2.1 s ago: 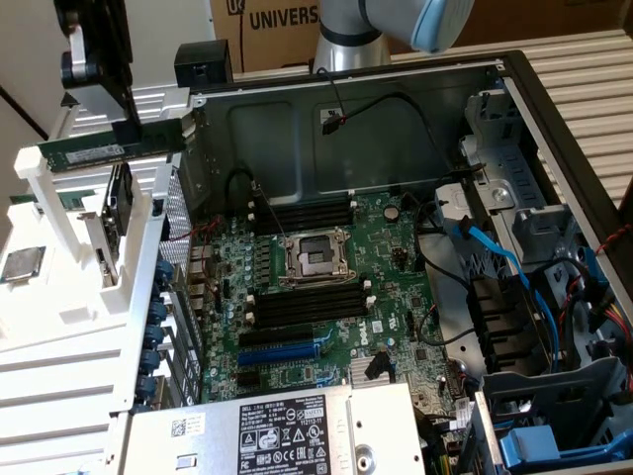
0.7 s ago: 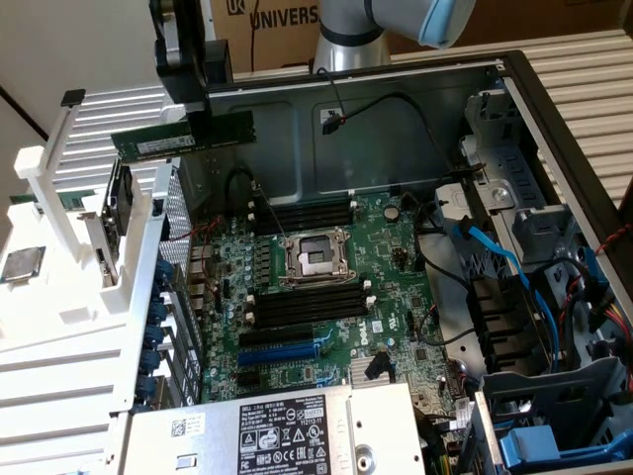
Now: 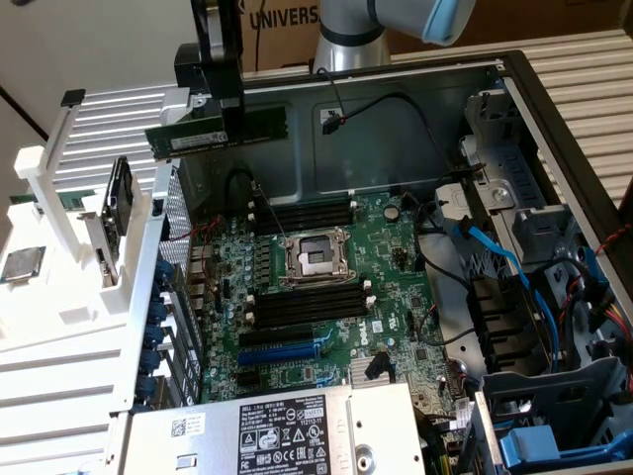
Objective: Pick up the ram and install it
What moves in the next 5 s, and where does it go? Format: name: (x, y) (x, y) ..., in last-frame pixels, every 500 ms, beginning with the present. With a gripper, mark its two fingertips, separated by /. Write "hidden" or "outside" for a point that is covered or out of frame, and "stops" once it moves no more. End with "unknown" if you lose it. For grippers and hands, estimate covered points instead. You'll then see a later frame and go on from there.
green RAM stick: (217, 133) (245, 130) (269, 130) (282, 141) (291, 153) (293, 161) stops
black robot gripper: (234, 132)/(235, 126) (264, 129)/(264, 123) (289, 130)/(289, 124) (302, 141)/(302, 135) (310, 153)/(310, 147) (311, 161)/(311, 155) stops

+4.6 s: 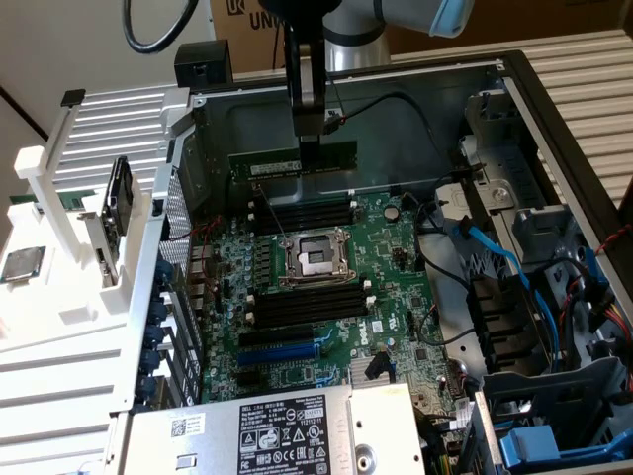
green RAM stick: (294, 162) (293, 159) (293, 156) (293, 161) (294, 167) (294, 171) (294, 179) (295, 191) (300, 202) (304, 213) (306, 225)
black robot gripper: (310, 162)/(310, 156) (309, 158)/(309, 152) (309, 155)/(309, 149) (309, 160)/(309, 154) (311, 166)/(311, 160) (311, 170)/(311, 165) (312, 178)/(312, 172) (312, 190)/(312, 184) (316, 202)/(316, 196) (321, 213)/(321, 207) (322, 225)/(322, 219)

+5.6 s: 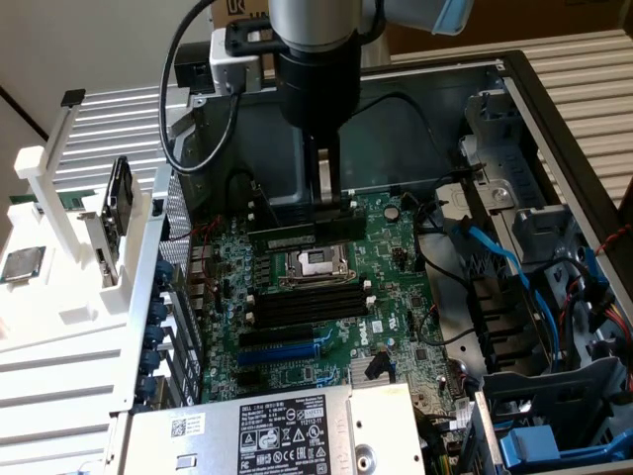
green RAM stick: (308, 236) (309, 250) (310, 262) (310, 275) (311, 284) (311, 287) (311, 288) stops
black robot gripper: (324, 236)/(324, 230) (326, 250)/(326, 244) (327, 262)/(327, 256) (327, 275)/(327, 269) (328, 284)/(328, 278) (329, 287)/(329, 281) (331, 288)/(331, 282) stops

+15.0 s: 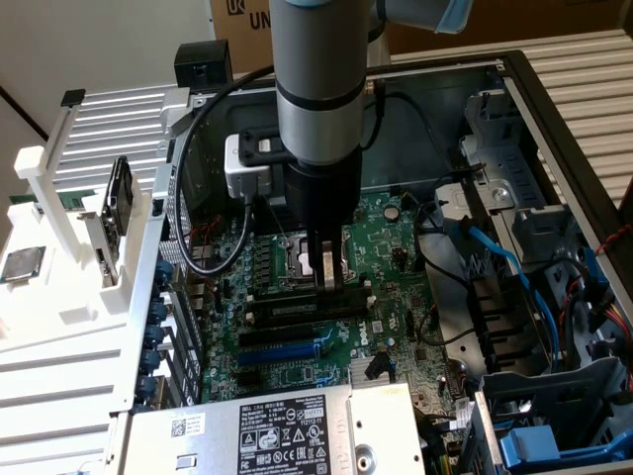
black robot gripper: (326, 306)/(326, 300) (326, 306)/(326, 300) (327, 307)/(326, 299) (327, 309)/(326, 298) (327, 310)/(326, 295) (326, 304)/(325, 289) (325, 298)/(324, 283) (324, 294)/(323, 279) (324, 294)/(323, 279) (324, 292)/(323, 282) (323, 290)/(323, 285)

